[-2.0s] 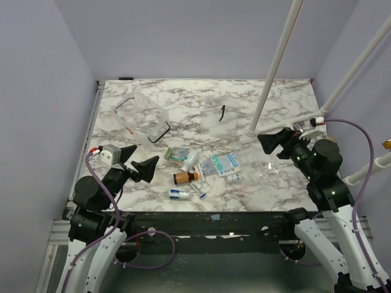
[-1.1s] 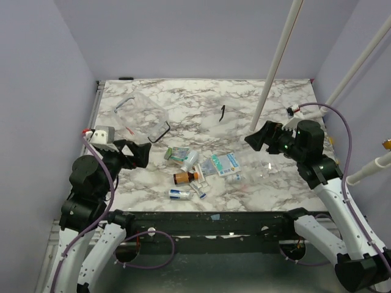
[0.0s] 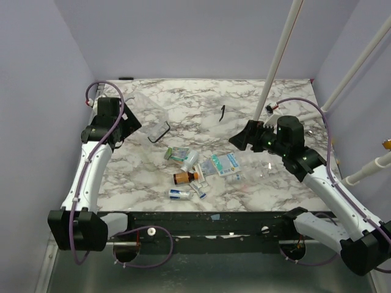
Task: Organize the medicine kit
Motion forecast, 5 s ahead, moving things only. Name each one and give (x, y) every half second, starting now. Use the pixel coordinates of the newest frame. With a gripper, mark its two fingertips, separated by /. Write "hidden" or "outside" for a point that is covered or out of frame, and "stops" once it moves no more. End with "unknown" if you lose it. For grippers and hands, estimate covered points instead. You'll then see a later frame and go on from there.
clear plastic box with black handle: (142, 118) (142, 118) (142, 119) (143, 122) (141, 124) (140, 128) (148, 135) (156, 137) (158, 139) stops
robot's left gripper: (117, 138)/(135, 125) (118, 134)/(134, 124) (122, 138)/(134, 131) (125, 132)/(127, 131) (122, 134)/(123, 133) (118, 132)/(120, 132) (129, 134)/(130, 134) (138, 132)/(139, 133) (135, 133)/(143, 136) (122, 121)/(143, 129) (116, 114)/(142, 117)
robot's right gripper: (230, 139)/(245, 139) (232, 143)/(246, 143) (232, 146)/(246, 145) (232, 146)/(246, 145) (232, 146)/(246, 145) (233, 147)/(246, 145) (233, 149)/(246, 146) (233, 150)/(245, 147) (232, 152)/(246, 150) (230, 150)/(245, 149) (220, 154)/(235, 153)

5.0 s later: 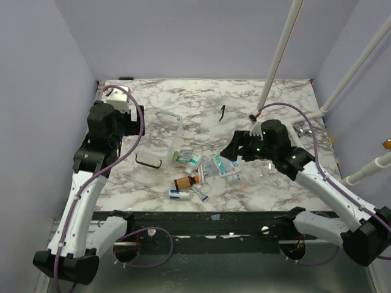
white bottle with green label: (194, 163) (194, 163) (194, 163) (194, 163) (194, 163) (192, 162) (192, 161) (192, 161) (194, 162) (193, 156) (190, 140)
clear packet of cotton swabs: (185, 157) (185, 157) (185, 157) (185, 157) (185, 157) (183, 156) (183, 156) (183, 156) (184, 156) (188, 156) (197, 157)
small green box: (175, 157) (175, 157) (175, 157) (175, 157) (175, 157) (173, 156) (173, 156) (173, 156) (174, 156) (176, 158) (181, 162)
robot's left gripper: (116, 114)/(142, 117) (139, 132)/(161, 138) (147, 145)/(166, 152) (151, 146)/(169, 155) (152, 148)/(171, 157) (152, 148)/(171, 158) (152, 148)/(171, 158) (152, 148)/(171, 158) (153, 148)/(172, 158) (153, 148)/(172, 158) (145, 148)/(166, 156)
robot's right gripper: (221, 153)/(235, 153) (202, 163)/(217, 162) (198, 158)/(209, 161) (193, 157)/(203, 162) (193, 157)/(201, 162) (191, 155)/(198, 160) (191, 155)/(197, 158) (190, 155)/(198, 159) (192, 157)/(196, 159) (192, 154)/(198, 156) (187, 133)/(193, 134)

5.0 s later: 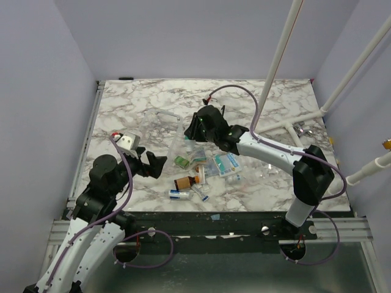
white bottle with green label: (190, 140) (180, 127) (163, 135) (158, 145) (155, 154) (150, 162) stops
robot's left gripper: (145, 148)/(166, 156) (121, 147)/(145, 148) (109, 149)/(134, 147) (109, 149)/(134, 147) stops
robot's right gripper: (187, 133)/(193, 134) (171, 120)/(177, 117) (152, 130)/(157, 126) (150, 143)/(154, 137) (153, 156)/(156, 150) (150, 164)/(154, 155) (147, 160)/(153, 150) (152, 130)/(163, 119) (183, 154)/(194, 144) (191, 182)/(198, 168) (188, 187)/(188, 168)

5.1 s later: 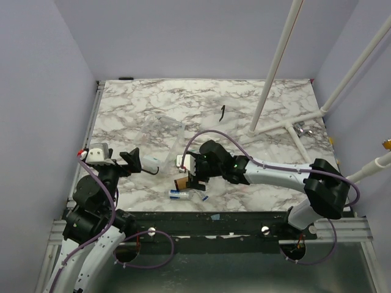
amber bottle with orange cap: (186, 182) (186, 182) (186, 182) (186, 184) (187, 176) (178, 155) (158, 140) (154, 143) (155, 147) (156, 151) (159, 153)
robot's right gripper: (187, 186)/(187, 167) (184, 187)/(182, 169) (184, 188)/(182, 173) (184, 188)/(183, 180) (186, 179)/(185, 171) (176, 158)/(177, 149) (156, 142)/(158, 134) (152, 144)/(155, 137) (154, 151)/(157, 144) (154, 158)/(158, 149) (151, 151)/(157, 139)

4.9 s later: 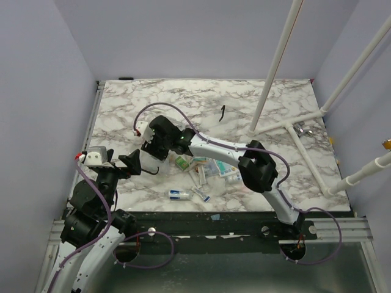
clear packet of cotton swabs: (197, 157) (197, 157) (197, 157) (197, 157) (197, 157) (197, 157) (202, 148) (194, 128) (169, 124) (163, 134) (162, 141)
robot's right gripper: (152, 155)/(157, 143) (160, 127)/(172, 114) (189, 136)/(204, 128) (198, 150)/(212, 145) (192, 155)/(204, 151) (197, 156)/(199, 155) (204, 147)/(204, 147) (196, 124)/(196, 124) (168, 122)/(168, 122) (156, 131)/(156, 131) (161, 142)/(161, 142)

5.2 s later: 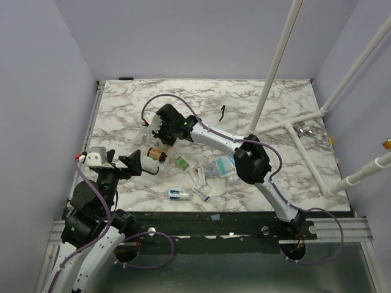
small clear bag of blue wipes: (211, 170) (211, 170) (211, 170) (211, 170) (211, 170) (211, 170) (211, 170) (210, 169) (208, 167) (204, 155) (200, 140)
robot's right gripper: (163, 143)/(163, 143) (166, 144)/(168, 139) (162, 139)/(168, 129) (163, 114)/(174, 103) (187, 126)/(201, 117) (203, 151)/(218, 146) (209, 164)/(224, 160) (212, 168)/(221, 166) (213, 168)/(213, 168) (211, 154)/(211, 154) (195, 125)/(195, 125)

